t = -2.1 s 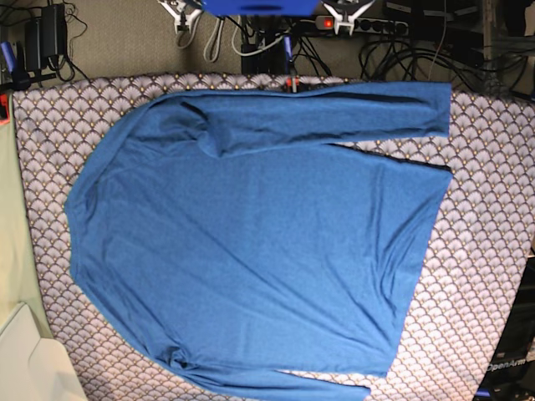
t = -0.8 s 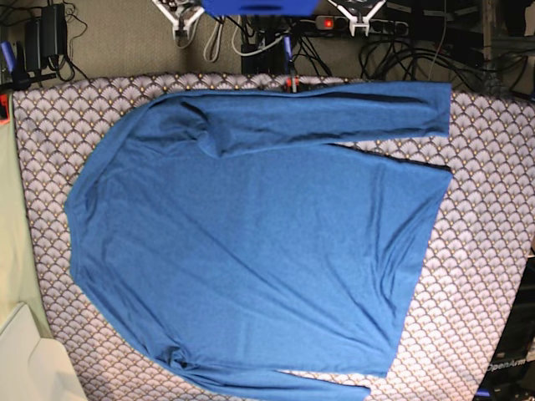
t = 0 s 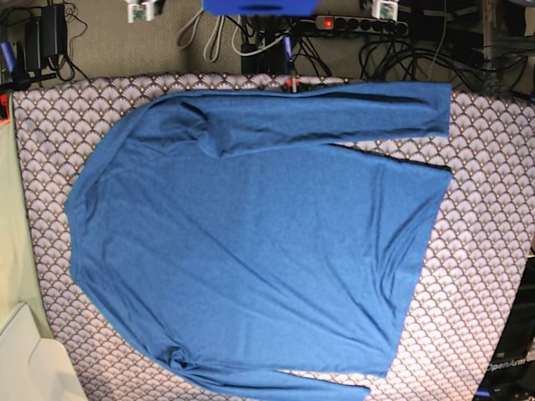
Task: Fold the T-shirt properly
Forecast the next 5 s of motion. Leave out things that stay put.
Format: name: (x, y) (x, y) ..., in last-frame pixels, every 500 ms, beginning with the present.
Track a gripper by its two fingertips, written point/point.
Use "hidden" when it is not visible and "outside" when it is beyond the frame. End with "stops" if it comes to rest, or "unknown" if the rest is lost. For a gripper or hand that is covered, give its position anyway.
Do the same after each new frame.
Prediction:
robot's left gripper: (361, 12)/(361, 12) (386, 43)/(359, 39) (460, 75)/(436, 79) (466, 85)/(445, 92) (456, 91)/(434, 98) (452, 90)/(431, 98) (449, 89)/(430, 96) (438, 103)/(437, 103) stops
robot's right gripper: (158, 12)/(157, 12) (131, 57)/(111, 57) (129, 76)/(107, 76) (129, 79)/(107, 79) (128, 79)/(107, 79) (122, 80)/(100, 80) (119, 82)/(98, 82) (119, 84)/(98, 84) (126, 107)/(104, 109) (140, 114)/(119, 116) (147, 111)/(127, 113)

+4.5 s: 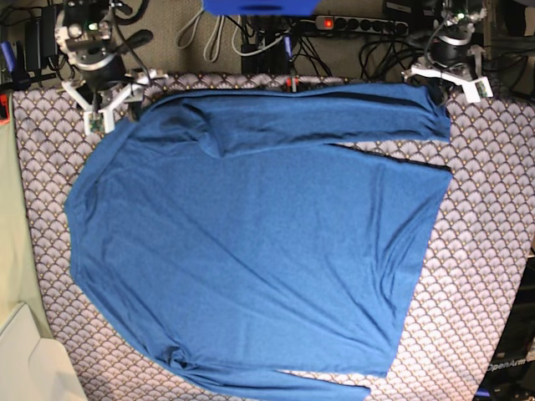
blue long-sleeved T-shirt: (255, 234) (255, 234) (255, 234) (255, 234) (254, 235) (253, 240) (251, 246) (250, 252) stops
robot's left gripper: (435, 104)/(434, 105) (435, 104)/(434, 105) (435, 109)/(434, 110) (435, 109)/(434, 110) (436, 115)/(435, 116) (443, 143)/(442, 143) (436, 184)/(435, 184) (449, 208)/(447, 208) (445, 212)/(444, 212) (441, 206)/(440, 207) (447, 212)/(446, 213)
robot's right gripper: (138, 117)/(117, 119) (147, 112)/(127, 113) (160, 110)/(139, 111) (161, 109)/(141, 110) (151, 110)/(149, 111) (146, 130)/(145, 130) (144, 160)/(142, 160) (138, 195)/(136, 195) (137, 194)/(136, 194) (137, 199)/(136, 199) (137, 206)/(135, 206)

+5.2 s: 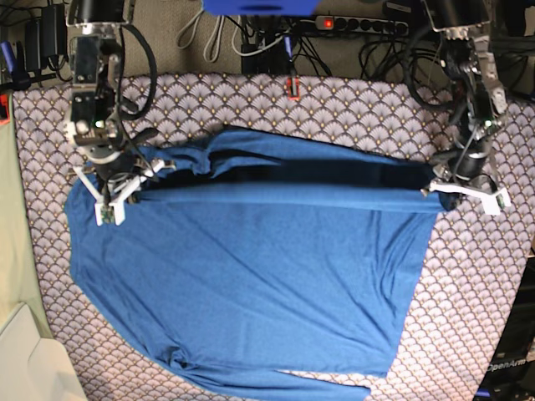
robot's left gripper: (445, 210)/(444, 211) (456, 221)/(437, 232) (460, 200)/(441, 210) (446, 181)/(427, 190) (441, 186)/(422, 194) (431, 188)/(430, 188) (432, 188)/(430, 188) (431, 188)/(430, 188) (431, 187)/(430, 187) (431, 180)/(430, 180) (437, 182)/(435, 182)
robot's right gripper: (138, 201)/(137, 201) (143, 201)/(132, 201) (148, 192)/(126, 193) (149, 178)/(127, 179) (149, 171)/(127, 172) (163, 156)/(139, 159) (170, 155)/(146, 156) (162, 153)/(154, 153) (154, 145)/(152, 145) (140, 150)/(139, 150) (144, 138)/(143, 138)

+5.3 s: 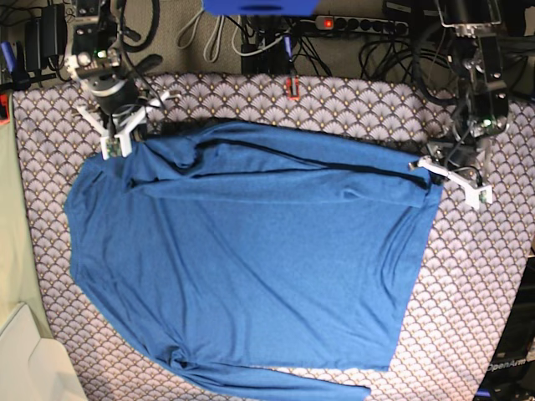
blue long-sleeved T-shirt: (248, 248) (250, 244) (250, 244) (250, 244) (250, 243) (250, 243) (251, 239) (253, 227) (253, 221) (253, 223) (250, 240)
robot's left gripper: (435, 180)/(433, 180) (448, 163)/(446, 163) (446, 165)/(445, 165) (446, 165)/(445, 165) (441, 164)/(439, 164) (440, 164)/(439, 165) (443, 162)/(442, 163) (447, 136)/(446, 137) (453, 127)/(452, 127) (455, 138)/(454, 138) (457, 176)/(456, 176)
robot's right gripper: (145, 137)/(143, 137) (135, 130)/(134, 130) (144, 136)/(141, 136) (163, 138)/(141, 142) (169, 140)/(147, 143) (159, 139)/(158, 139) (151, 134)/(150, 134) (153, 99)/(152, 99) (145, 98)/(144, 98) (144, 107)/(143, 107) (138, 150)/(137, 150)

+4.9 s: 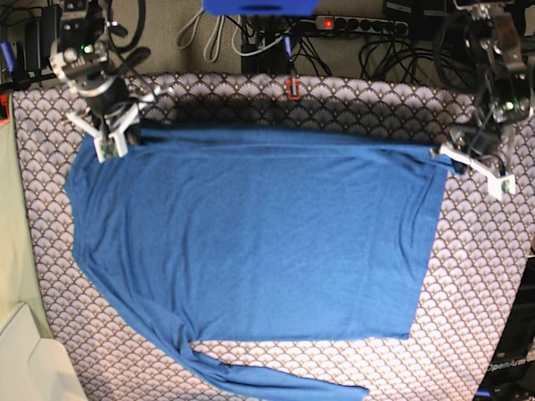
blue long-sleeved T-shirt: (250, 239) (250, 244) (249, 248) stops
robot's left gripper: (457, 170)/(455, 171) (455, 186)/(453, 187) (452, 200)/(450, 200) (439, 212)/(438, 212) (439, 222)/(437, 222) (438, 230)/(437, 231) (453, 236)/(428, 248) (456, 199)/(433, 209) (448, 197)/(424, 207) (440, 192)/(432, 195) (436, 193)/(434, 194)
robot's right gripper: (139, 143)/(138, 143) (138, 179)/(138, 179) (146, 194)/(145, 194) (145, 203)/(145, 203) (147, 204)/(146, 204) (146, 202)/(145, 202) (148, 200)/(140, 202) (128, 198)/(105, 201) (123, 182)/(99, 185) (110, 183)/(86, 185) (93, 171)/(70, 172)

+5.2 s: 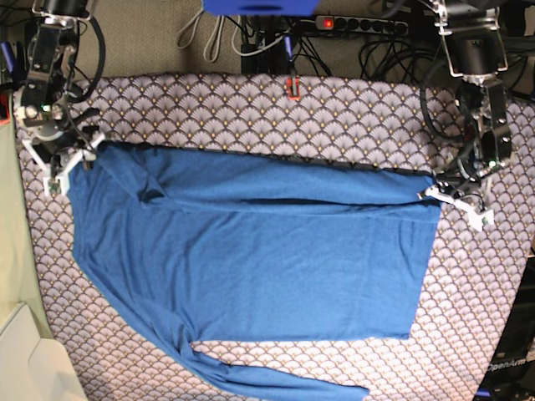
blue long-sleeved T-shirt: (248, 251) (248, 251) (248, 250) (250, 241) (253, 225) (254, 211) (255, 200) stops
robot's left gripper: (436, 193)/(434, 194) (437, 193)/(436, 194) (436, 184)/(435, 185) (446, 173)/(444, 174) (454, 150)/(452, 150) (455, 143)/(454, 143) (461, 128)/(459, 128) (462, 127)/(457, 127) (472, 127)/(449, 128) (497, 204)/(476, 211) (470, 275)/(449, 283)
robot's right gripper: (91, 165)/(68, 166) (91, 169)/(69, 169) (80, 164)/(79, 164) (73, 151)/(72, 151) (73, 133)/(72, 133) (70, 118)/(69, 119) (62, 110)/(61, 110) (69, 105)/(65, 106) (54, 110)/(31, 115) (60, 193)/(35, 199) (113, 271)/(91, 276)

